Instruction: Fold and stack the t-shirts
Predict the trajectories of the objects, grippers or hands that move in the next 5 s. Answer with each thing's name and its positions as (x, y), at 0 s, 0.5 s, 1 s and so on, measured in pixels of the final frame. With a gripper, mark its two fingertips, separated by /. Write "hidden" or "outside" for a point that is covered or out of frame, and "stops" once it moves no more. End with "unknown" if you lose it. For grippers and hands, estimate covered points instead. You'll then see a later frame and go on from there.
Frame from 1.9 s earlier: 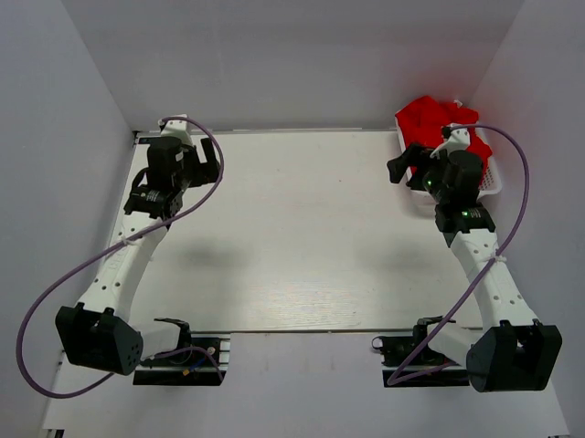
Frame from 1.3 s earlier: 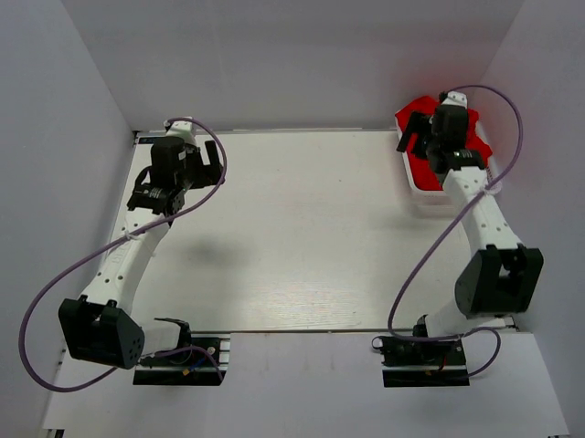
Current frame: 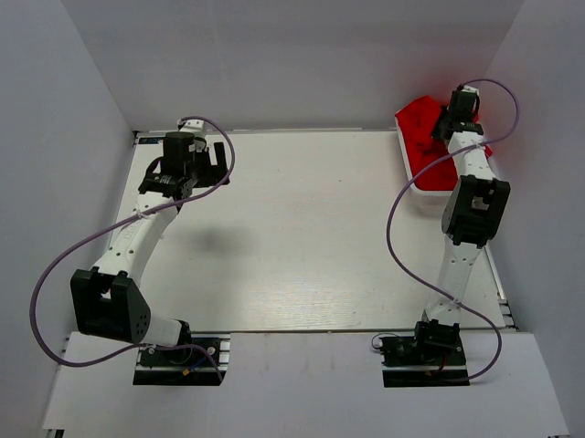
red t-shirt: (441, 137) (448, 122) (457, 101) (412, 117) (350, 151) (317, 211) (311, 232) stops
robot's left gripper: (197, 174)/(227, 172) (201, 173)/(230, 172) (202, 171)/(232, 169) (203, 168)/(232, 167) (196, 166)/(226, 163) (192, 179)/(222, 173) (198, 191)/(227, 185) (231, 222)/(257, 219) (246, 247)/(271, 249) (252, 242)/(276, 245) (275, 236)/(275, 236)
robot's right gripper: (439, 134)/(439, 134) (464, 96)/(464, 96) (495, 0)/(495, 0) outside outside (321, 204)/(334, 200) (344, 169)/(369, 165) (350, 182)/(376, 181) (348, 187)/(374, 186) stops

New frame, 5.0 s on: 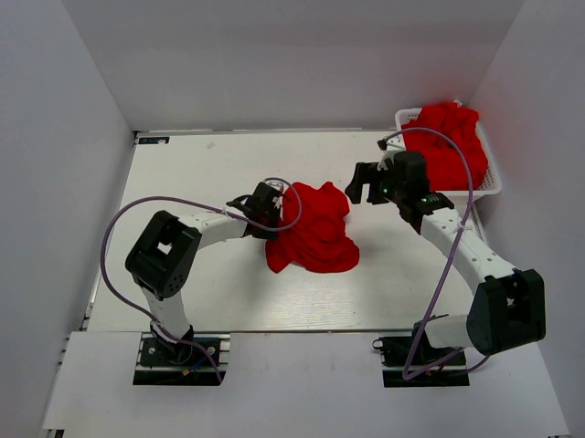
red t-shirt: (313, 230) (311, 231) (310, 232) (310, 202) (313, 157) (305, 115) (305, 158) (309, 214) (309, 204) stops
robot's left gripper: (275, 236)/(275, 236) (267, 237)/(267, 237) (265, 240)/(265, 240) (255, 211)/(255, 211) (197, 111)/(197, 111) (90, 55)/(90, 55) (88, 29)/(88, 29) (197, 143)/(223, 141) (201, 143)/(229, 140) (232, 203)/(258, 201) (240, 223)/(266, 219)
robot's right gripper: (346, 190)/(372, 187) (335, 207)/(353, 204) (331, 204)/(341, 205) (350, 187)/(350, 187) (426, 85)/(426, 85) (525, 17)/(525, 17) (547, 13)/(547, 13) (365, 125)/(391, 122) (356, 122)/(384, 117) (343, 153)/(368, 150) (337, 189)/(361, 187)

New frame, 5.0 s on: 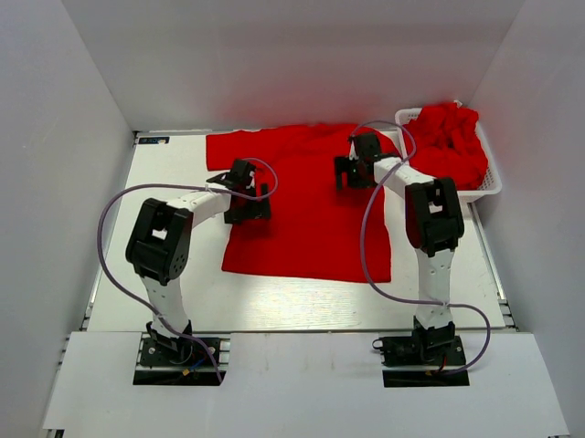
red t-shirt: (307, 200) (295, 214) (280, 211) (282, 211) (282, 211) (287, 208) (296, 202) (300, 199) stops
robot's left gripper: (241, 223)/(267, 219) (218, 225)/(244, 216) (214, 186)/(237, 177) (206, 175)/(231, 169) (204, 218)/(230, 210) (212, 206)/(237, 199) (221, 184)/(245, 179) (197, 196)/(224, 187) (183, 270)/(208, 255) (191, 261)/(209, 248) (204, 253)/(204, 253)
robot's right gripper: (337, 188)/(361, 186) (334, 219)/(358, 219) (298, 270)/(314, 261) (308, 206)/(332, 200) (310, 181)/(334, 176) (321, 176)/(343, 174) (355, 165)/(378, 168) (344, 180)/(369, 174) (365, 239)/(394, 243) (362, 245)/(390, 248) (365, 251)/(394, 255)

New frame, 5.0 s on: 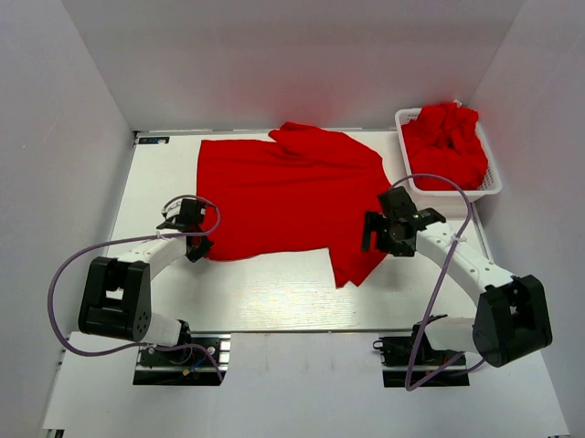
red t-shirt: (300, 199) (300, 199) (300, 199) (300, 199) (300, 200) (300, 204) (301, 214) (300, 214) (300, 205) (298, 198) (296, 194)
robot's left gripper: (204, 253)/(204, 253) (204, 253)/(204, 253) (203, 253)/(203, 253) (203, 254)/(203, 254) (203, 254)/(203, 254) (202, 257)/(202, 257) (199, 278)/(199, 278) (203, 261)/(203, 261) (203, 236)/(203, 236) (198, 227)/(198, 227) (195, 225)/(195, 225)
robot's right gripper: (365, 250)/(393, 253) (358, 273)/(384, 275) (354, 278)/(371, 280) (352, 277)/(367, 279) (363, 276)/(363, 276) (389, 281)/(389, 281) (401, 297)/(401, 297) (390, 266)/(390, 266) (384, 231)/(384, 231) (386, 208)/(386, 208) (392, 191)/(392, 191)

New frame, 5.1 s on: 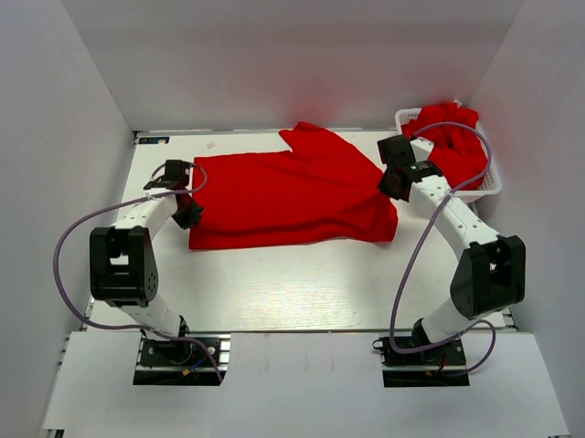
robot's left gripper: (195, 224)/(195, 224) (198, 220)/(198, 220) (191, 221)/(205, 211) (181, 219)/(204, 203) (186, 221)/(210, 207) (197, 224)/(221, 212) (197, 225)/(221, 213) (197, 227)/(221, 215) stops
robot's right gripper: (392, 190)/(392, 190) (385, 179)/(385, 179) (374, 168)/(374, 168) (364, 163)/(364, 163) (352, 178)/(378, 178) (349, 201)/(366, 203) (351, 204)/(364, 207) (356, 201)/(356, 201) (355, 191)/(355, 191) (356, 185)/(356, 185) (359, 190)/(360, 190)

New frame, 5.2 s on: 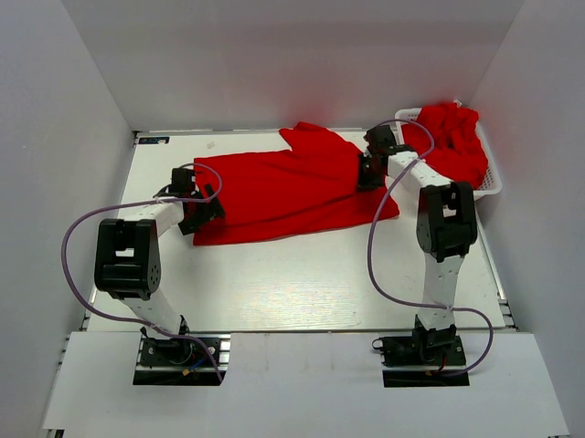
robot's left gripper: (199, 229)/(223, 217) (199, 228)/(222, 216) (199, 228)/(222, 216) (198, 228)/(221, 216) (198, 229)/(221, 216) (197, 230)/(220, 217) (197, 230)/(220, 218) (196, 233)/(219, 220) (197, 238)/(221, 225) (199, 236)/(223, 222) (210, 227)/(210, 227)
robot's right gripper: (357, 190)/(359, 190) (355, 185)/(358, 185) (355, 180)/(355, 180) (347, 170)/(347, 170) (342, 164)/(342, 164) (333, 159)/(333, 159) (319, 162)/(319, 162) (313, 169)/(332, 165) (336, 184)/(360, 185) (341, 195)/(363, 199) (343, 194)/(365, 199)

